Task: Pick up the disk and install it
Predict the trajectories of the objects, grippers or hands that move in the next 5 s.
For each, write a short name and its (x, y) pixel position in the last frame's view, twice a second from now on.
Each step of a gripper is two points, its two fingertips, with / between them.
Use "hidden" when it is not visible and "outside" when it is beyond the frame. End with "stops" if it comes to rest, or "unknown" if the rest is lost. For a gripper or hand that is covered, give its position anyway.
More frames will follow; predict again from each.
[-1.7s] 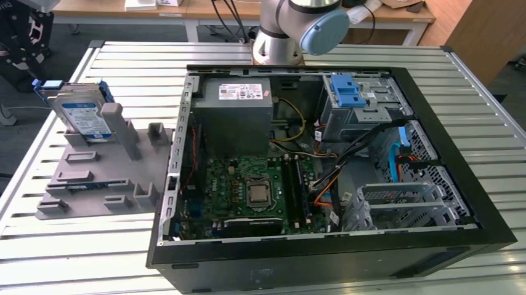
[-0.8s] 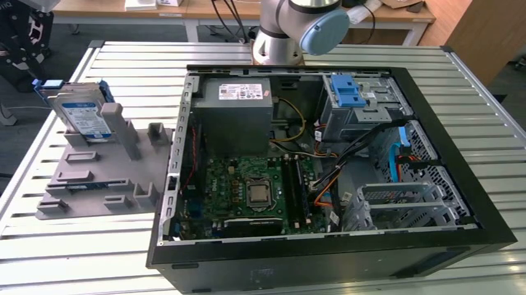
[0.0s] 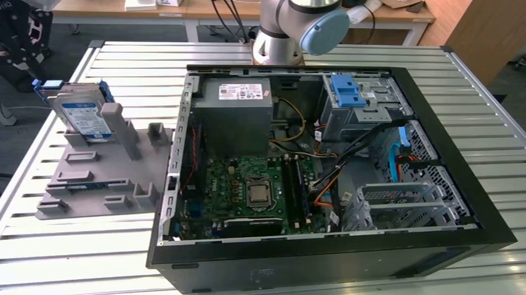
gripper: (40, 76)/(40, 76) (40, 76)/(39, 77) (39, 76)/(39, 77) (39, 76)/(39, 77) (39, 76)/(39, 77) (40, 77)/(39, 77) (41, 78)/(41, 79) (44, 75)/(44, 76) (45, 77)/(45, 77) (51, 74)/(46, 79) (55, 71)/(44, 83)

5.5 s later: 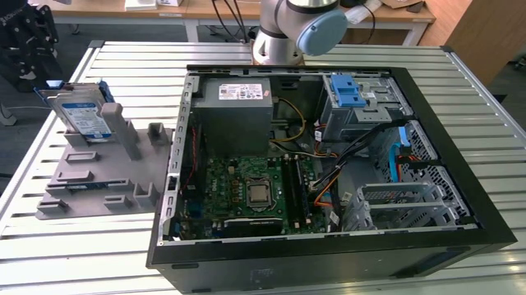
gripper: (55, 73)/(43, 86) (56, 75)/(43, 89) (57, 77)/(45, 91) (58, 80)/(47, 94) (59, 82)/(48, 96) (60, 84)/(49, 98) (61, 87)/(51, 101) (63, 89)/(53, 104) stops

